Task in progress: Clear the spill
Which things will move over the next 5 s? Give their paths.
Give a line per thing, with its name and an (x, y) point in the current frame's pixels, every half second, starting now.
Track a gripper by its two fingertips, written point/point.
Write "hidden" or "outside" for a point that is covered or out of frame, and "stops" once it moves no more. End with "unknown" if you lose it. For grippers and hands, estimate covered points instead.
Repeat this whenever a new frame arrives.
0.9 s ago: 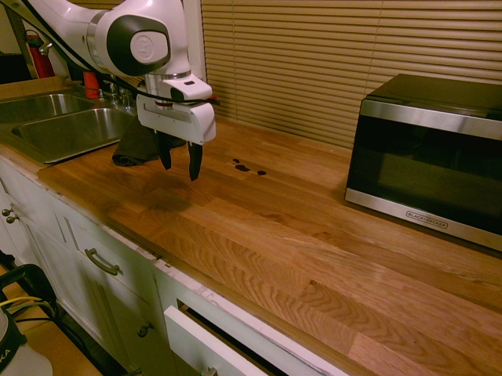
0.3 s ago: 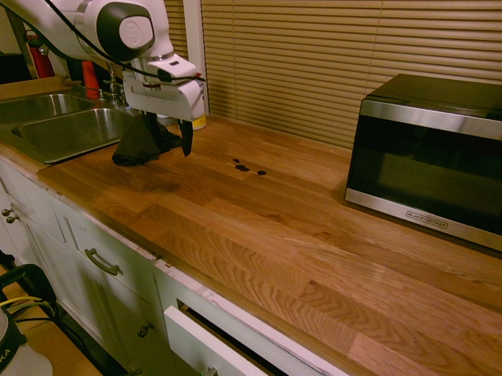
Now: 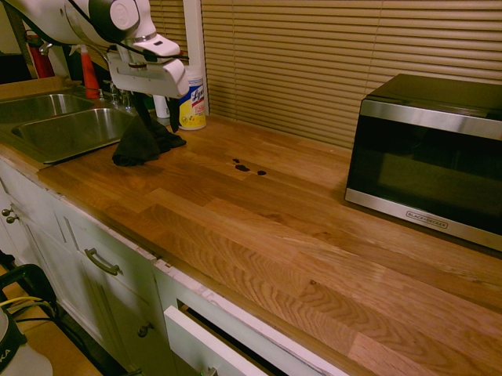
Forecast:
dark cloth: (145, 141) (145, 141) (145, 141) (145, 141) (145, 141) (147, 141) (151, 142) (177, 147) (203, 152) (230, 160) (257, 170)
robot gripper: (147, 126)/(175, 133) (125, 115)/(152, 118) (112, 117)/(139, 119) (122, 129)/(147, 130) (126, 134)/(151, 136) (133, 136)/(147, 136) (146, 136)/(155, 137) (174, 140)/(184, 142) (203, 144)/(212, 146) (233, 150)/(243, 154) (263, 160)/(274, 165)

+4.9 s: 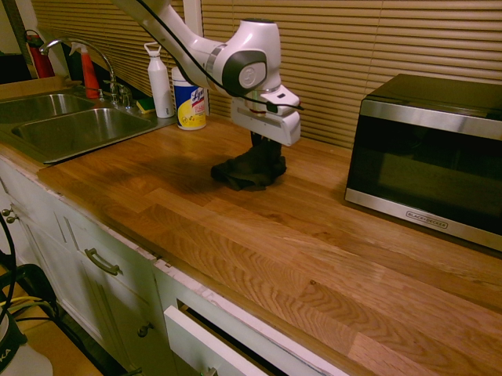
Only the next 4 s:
dark cloth: (252, 168) (273, 176) (250, 169) (216, 157) (185, 148) (159, 143) (155, 142) (151, 140) (147, 139)
robot gripper: (258, 158)/(269, 163) (277, 166)/(289, 171) (248, 160)/(259, 164) (207, 150)/(217, 154) (171, 142)/(180, 145) (145, 137)/(154, 139) (139, 133)/(150, 137) (133, 129)/(146, 134) (128, 125)/(142, 132)

